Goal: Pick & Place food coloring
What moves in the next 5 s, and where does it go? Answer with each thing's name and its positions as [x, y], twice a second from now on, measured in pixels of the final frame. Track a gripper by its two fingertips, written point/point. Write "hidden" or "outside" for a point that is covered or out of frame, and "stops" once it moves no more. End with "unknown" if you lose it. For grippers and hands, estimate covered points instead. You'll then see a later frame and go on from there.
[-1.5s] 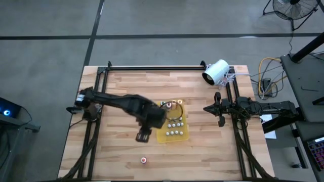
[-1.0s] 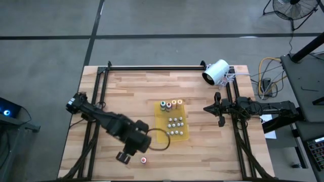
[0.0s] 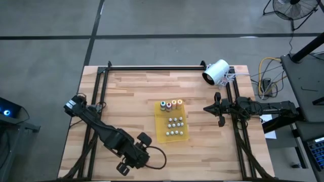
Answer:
pink food coloring bottle: hidden hidden hidden hidden hidden hidden hidden hidden [162, 127] [164, 112] [163, 108]
robot's left gripper: [143, 157]/[140, 162] [148, 152]/[143, 160] [147, 155]/[142, 162] [147, 157]/[142, 164] [147, 158]/[142, 166] [148, 160]/[144, 167] [147, 161]/[145, 164] [149, 155]/[147, 158] [162, 131]/[161, 135] [166, 110]/[165, 114] [162, 107]/[161, 110]

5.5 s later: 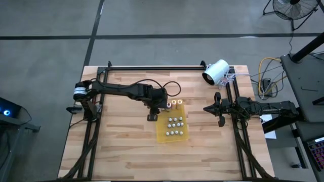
robot's left gripper: [161, 108]/[160, 111] [160, 105]/[160, 108] [162, 104]/[161, 108] [161, 103]/[161, 107] [162, 101]/[162, 106] [162, 101]/[162, 105] [160, 98]/[160, 105] [156, 100]/[156, 104] [147, 102]/[147, 103] [144, 108]/[144, 108] [137, 111]/[137, 111]

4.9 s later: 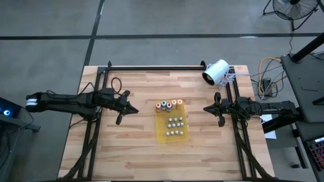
robot's left gripper: [138, 111]/[138, 111] [133, 111]/[133, 111] [130, 112]/[130, 112] [128, 112]/[128, 112] [129, 106]/[129, 106] stops

